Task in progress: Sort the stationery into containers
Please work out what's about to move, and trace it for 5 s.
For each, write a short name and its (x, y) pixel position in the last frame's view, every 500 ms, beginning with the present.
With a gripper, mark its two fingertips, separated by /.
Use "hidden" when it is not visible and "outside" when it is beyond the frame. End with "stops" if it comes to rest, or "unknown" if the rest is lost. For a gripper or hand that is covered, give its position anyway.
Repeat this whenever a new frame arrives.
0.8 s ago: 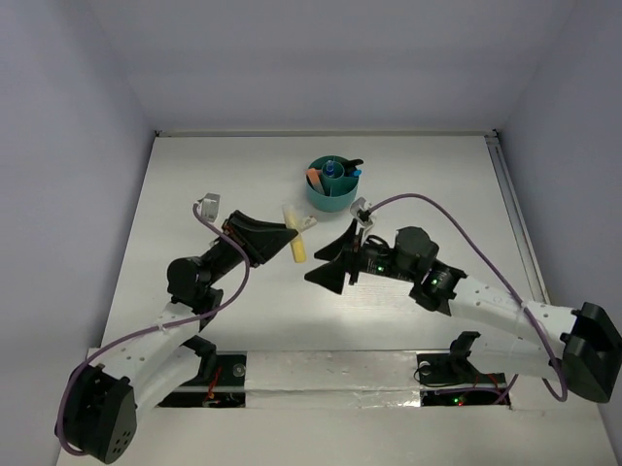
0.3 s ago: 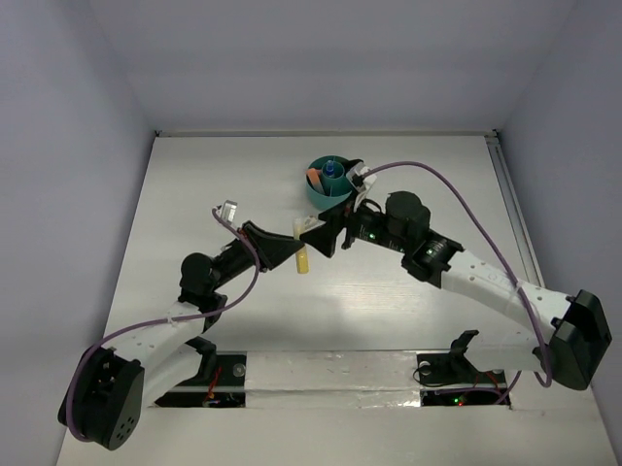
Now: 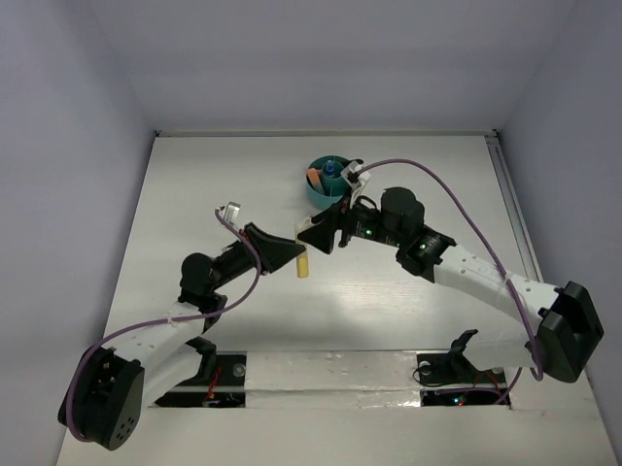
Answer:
yellow highlighter: (301, 249) (302, 249) (315, 230) (325, 190) (329, 173) (328, 179) (326, 183) stops
left gripper: (305, 249)/(302, 244) (307, 249)/(304, 245) (306, 252)/(300, 242) (303, 256)/(298, 250) (302, 259)/(300, 256) (303, 260)/(300, 257) (302, 259)/(299, 257) (300, 242)/(283, 230) (312, 232)/(288, 210) (322, 236)/(298, 209) (320, 236)/(299, 211)
right gripper: (297, 236)/(311, 219) (295, 232)/(299, 227) (311, 211)/(314, 207) (323, 172)/(326, 168) (326, 156)/(330, 153) (326, 164)/(330, 157) (327, 172)/(332, 158) (332, 183)/(345, 169) (346, 210)/(365, 199) (355, 228)/(375, 218) (356, 231)/(375, 221)

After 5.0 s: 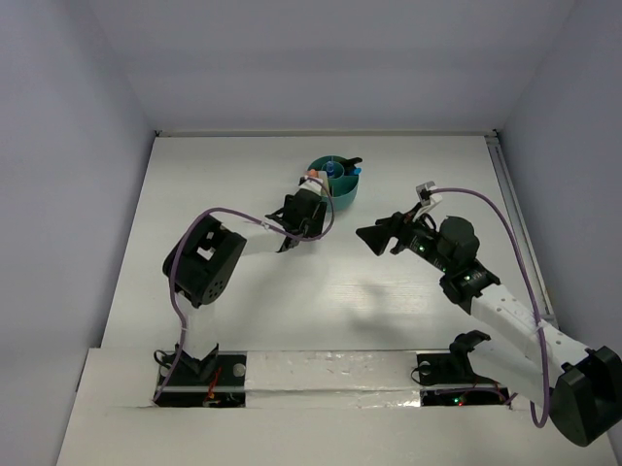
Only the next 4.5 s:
left gripper: (320, 236)/(299, 211) (311, 230)/(304, 217) (324, 219)/(317, 207) (336, 207)/(329, 196) (347, 197)/(340, 187) (346, 197)/(340, 188) (348, 198)/(339, 187) (350, 195)/(337, 182) (332, 183)/(308, 173) (267, 195)/(235, 194)
right gripper: (356, 231)/(375, 221) (355, 232)/(374, 222) (361, 229)/(382, 221) (368, 225)/(390, 219) (373, 222)/(397, 217) (374, 222)/(397, 218) (373, 223)/(397, 218) (376, 223)/(399, 219) (393, 217)/(421, 215) (438, 208)/(469, 209)

